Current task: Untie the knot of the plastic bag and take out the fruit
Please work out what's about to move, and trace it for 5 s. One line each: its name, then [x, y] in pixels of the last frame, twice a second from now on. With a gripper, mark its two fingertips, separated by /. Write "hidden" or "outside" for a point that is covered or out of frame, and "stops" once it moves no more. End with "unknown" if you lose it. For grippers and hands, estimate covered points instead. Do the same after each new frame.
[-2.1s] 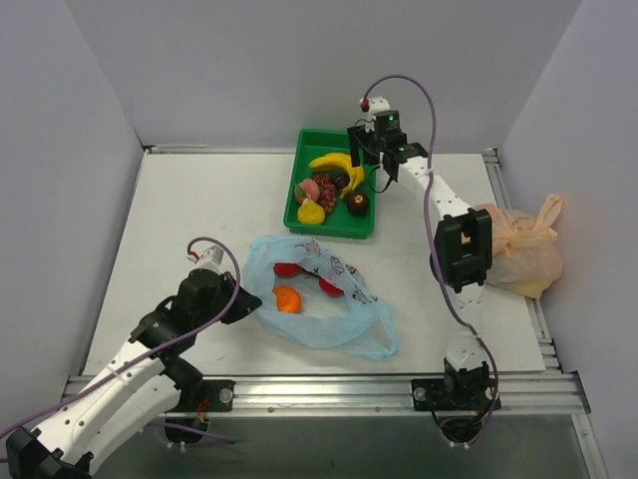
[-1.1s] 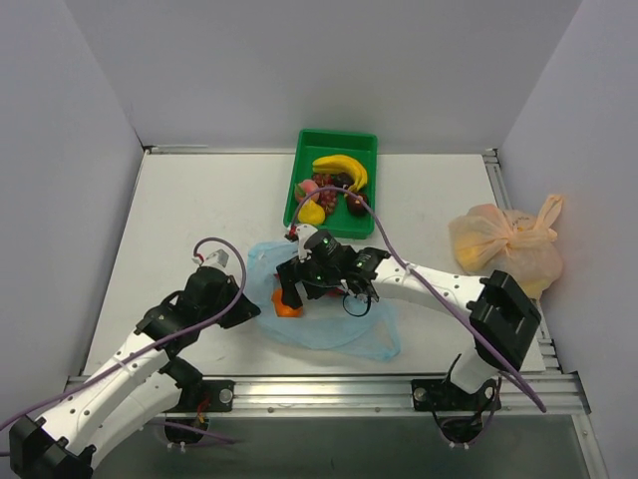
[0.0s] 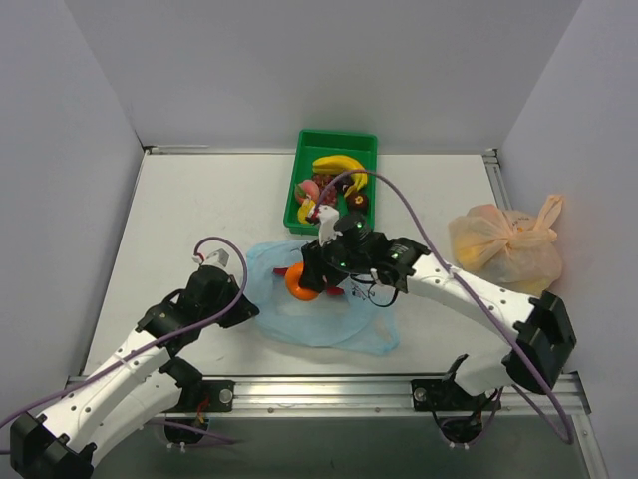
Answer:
light blue plastic bag: [318, 298] [318, 296] [318, 295] [323, 285] [324, 284] [323, 284] [316, 281] stops
orange fruit: [303, 281] [342, 184] [341, 215] stops
red and yellow apple: [332, 284] [332, 284] [332, 284] [336, 282] [333, 282] [325, 279] [321, 268] [315, 266] [307, 260] [337, 173] [338, 183]
robot's left gripper: [257, 310]/[257, 310] [257, 309]/[257, 309] [257, 307]/[257, 307] [263, 288]/[263, 288] [267, 287]/[267, 287] [267, 295]/[267, 295] [265, 304]/[265, 304] stops
robot's right gripper: [302, 282]/[313, 274] [339, 184]/[352, 181] [333, 204]/[360, 199] [309, 270]/[327, 251] [321, 295]/[339, 276] [322, 295]/[343, 273] [310, 275]/[337, 258] [314, 279]/[330, 269] [306, 274]/[320, 262] [332, 179]/[350, 175] [320, 179]/[348, 177]

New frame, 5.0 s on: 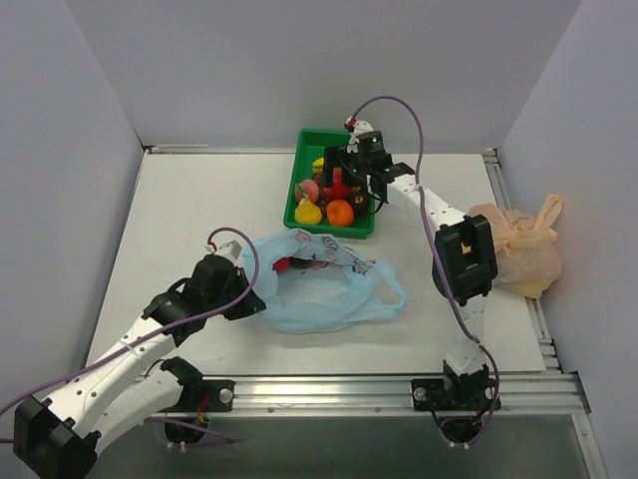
light blue plastic bag: [318, 282] [318, 282] [316, 283] [319, 289] [318, 290] [318, 290] [328, 287] [328, 295] [326, 290] stops
round red fruit: [280, 260] [281, 260] [283, 261] [285, 265] [287, 266] [288, 266] [295, 277] [296, 292] [294, 289] [293, 287] [290, 284]
dark avocado: [300, 259] [300, 259] [300, 260] [303, 262] [305, 263] [307, 263] [314, 272] [320, 283] [317, 277] [318, 271] [313, 266]
robot's left gripper: [264, 305]/[264, 305] [265, 304]/[265, 304] [270, 300]/[270, 300] [249, 304]/[278, 297] [257, 265]/[292, 272] [268, 266]/[272, 268] [288, 267]/[288, 267] [277, 299]/[277, 299] [277, 297]/[277, 297] [274, 295]/[274, 295] [271, 291]/[271, 291]
robot's right gripper: [319, 178]/[348, 176] [303, 221]/[330, 211] [295, 289]/[317, 279] [300, 280]/[324, 271] [308, 284]/[333, 275] [309, 286]/[334, 280] [314, 284]/[340, 279] [310, 289]/[336, 283] [310, 284]/[328, 280] [316, 275]/[325, 273] [318, 284]/[330, 279]

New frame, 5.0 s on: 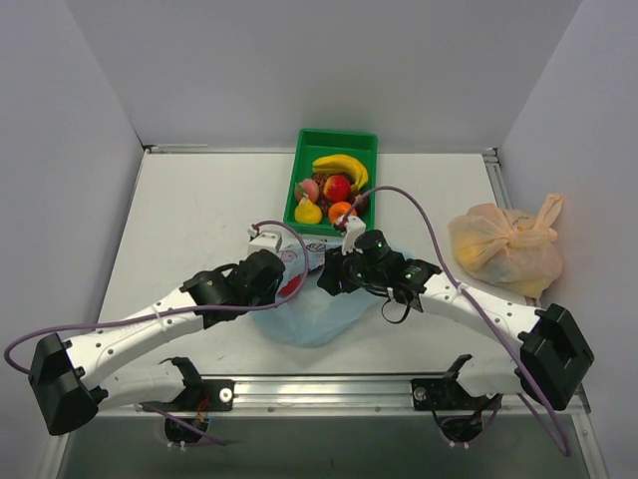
red and yellow apple: [337, 188] [337, 188] [337, 188] [337, 188] [337, 188] [337, 188] hidden [337, 180] [328, 167] stops
round red fruit: [290, 284] [292, 283] [291, 289] [290, 290] [286, 288] [281, 280] [280, 283] [280, 286] [280, 286] [288, 285] [320, 287]
dark avocado: [313, 265] [313, 266] [313, 266] [313, 264] [314, 262] [320, 278] [340, 190] stops
robot's left gripper: [271, 292]/[271, 292] [282, 280]/[282, 280] [279, 298]/[279, 298] [282, 301]/[282, 301] [278, 303]/[278, 303] [263, 290]/[263, 290] [265, 300]/[265, 300] [268, 306]/[268, 306] [267, 306]/[267, 306] [265, 292]/[265, 292] [285, 292]/[285, 292]
robot's right gripper: [319, 283]/[330, 279] [303, 278]/[331, 275] [301, 269]/[328, 270] [293, 264]/[318, 267] [297, 264]/[313, 266] [309, 285]/[324, 280] [326, 184]/[343, 180] [324, 201]/[340, 200] [320, 188]/[342, 188] [325, 192]/[351, 187] [330, 273]/[350, 264]

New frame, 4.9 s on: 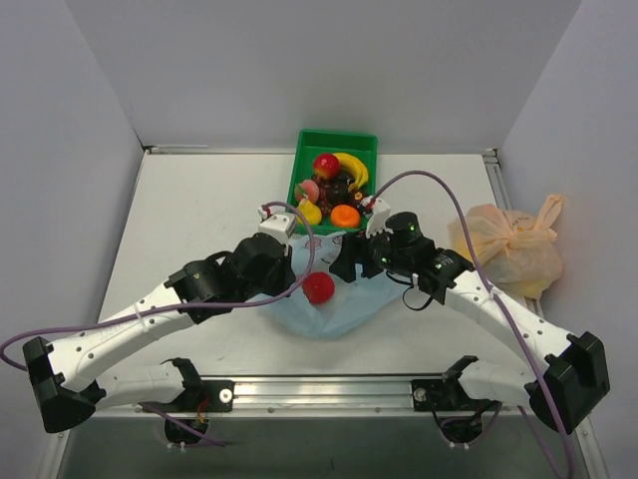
light blue plastic bag: [321, 285] [322, 296] [324, 297] [328, 286] [328, 284] [324, 284] [316, 286] [318, 292] [319, 294] [316, 295] [306, 302]
round red fruit: [318, 287] [328, 283] [331, 275] [330, 276] [327, 280] [321, 277] [328, 232] [325, 206] [324, 195] stops
dark avocado: [338, 192] [338, 192] [338, 192] [338, 192] [338, 192] [338, 192] [338, 192] hidden hidden [344, 180] [344, 180]
robot's left gripper: [293, 276]/[293, 276] [282, 302]/[282, 302] [286, 303]/[286, 303] [291, 297]/[291, 297] [297, 294]/[297, 294] [286, 293]/[286, 293] [271, 292]/[271, 292] [271, 308]/[271, 308] [270, 310]/[270, 310] [261, 303]/[261, 303] [249, 307]/[254, 308]
robot's right gripper: [331, 268]/[349, 260] [323, 295]/[349, 282] [320, 294]/[348, 279] [312, 273]/[343, 264] [305, 272]/[334, 266] [304, 272]/[323, 265] [319, 206]/[335, 199] [311, 174]/[328, 170] [304, 181]/[328, 177] [317, 172]/[345, 166] [389, 200]/[427, 195]

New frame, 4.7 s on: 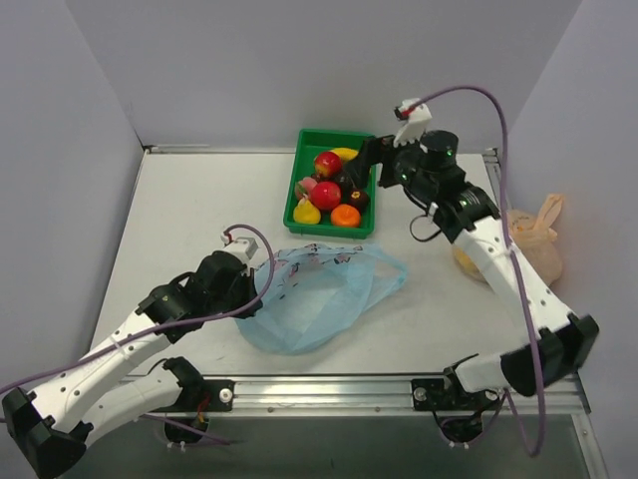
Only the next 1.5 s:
light blue plastic bag: [313, 296] [300, 307] stops
robot's left gripper: [260, 304]/[260, 304] [237, 308]/[258, 311] [184, 285]/[219, 281] [148, 295]/[182, 284]
robot's right gripper: [345, 164]/[378, 156] [437, 223]/[480, 222] [482, 268]/[527, 272] [486, 286]/[530, 292]

